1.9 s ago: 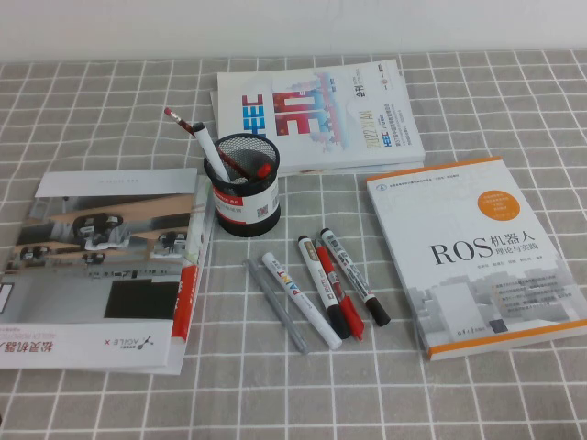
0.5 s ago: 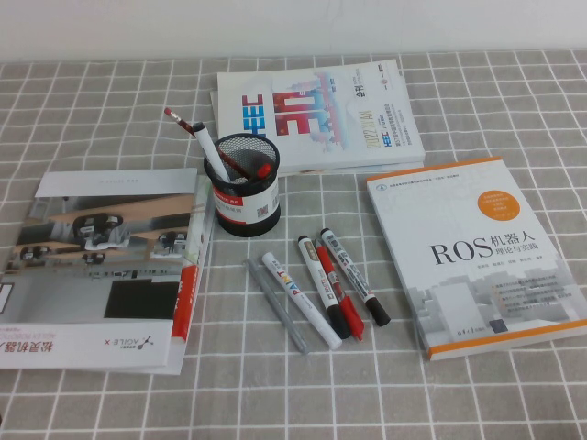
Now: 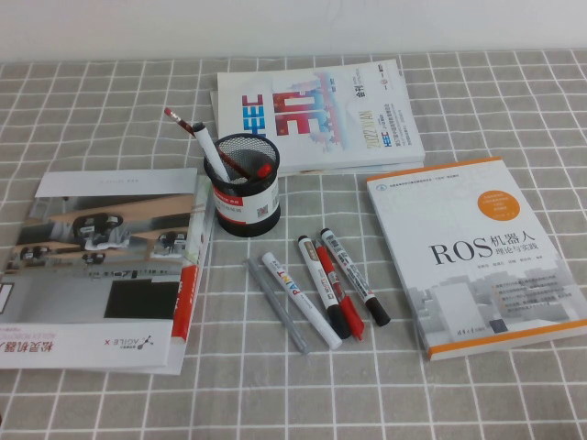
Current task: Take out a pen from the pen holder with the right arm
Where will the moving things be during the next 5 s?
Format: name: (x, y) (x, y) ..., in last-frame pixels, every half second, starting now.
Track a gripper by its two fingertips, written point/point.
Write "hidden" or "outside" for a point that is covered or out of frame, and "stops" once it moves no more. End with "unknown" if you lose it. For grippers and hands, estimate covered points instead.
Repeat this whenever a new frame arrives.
black robot gripper: outside outside outside outside outside outside (341, 205)/(356, 193) (254, 209)/(289, 182) (236, 176)/(274, 151) (230, 167)/(269, 145) (231, 165)/(265, 146)

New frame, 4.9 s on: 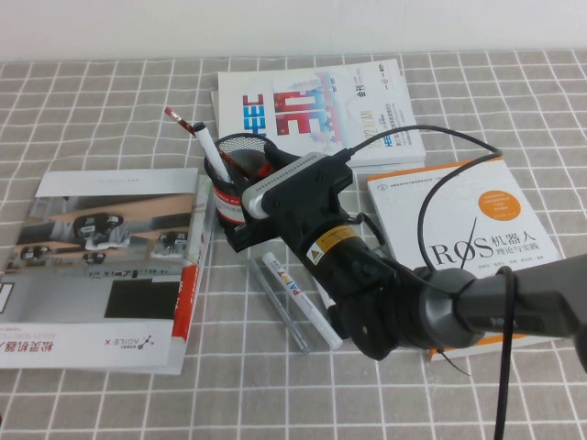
red and black pen: (250, 192) (248, 193) (245, 166) (243, 139) (258, 175) (277, 225) (260, 292) (258, 327) (276, 314) (274, 317) (271, 320)
red pencil with eraser: (216, 151) (216, 151) (223, 144) (229, 136) stops
black robot gripper: (227, 165)/(267, 144) (243, 165)/(259, 154) (242, 140)/(257, 130) (241, 114)/(254, 107) (249, 137)/(265, 131) (260, 172)/(278, 168) (239, 234)/(256, 231) (229, 270)/(246, 267) (236, 265)/(252, 261) (232, 261)/(250, 258) (228, 256)/(249, 254)

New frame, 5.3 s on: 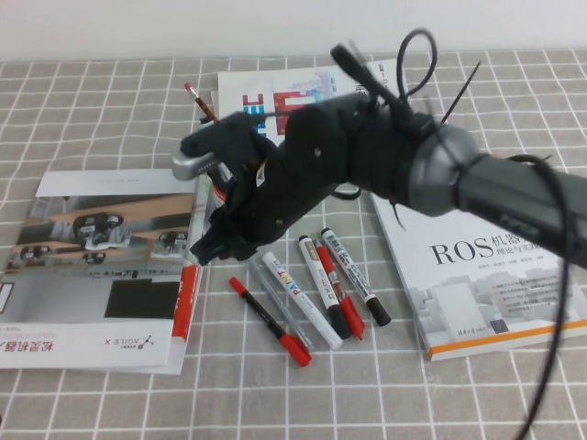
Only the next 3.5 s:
black robot gripper: (226, 254)/(248, 252) (303, 268)/(324, 265) (447, 334)/(463, 323) (505, 339)/(518, 328) (551, 344)/(562, 332) outside outside outside

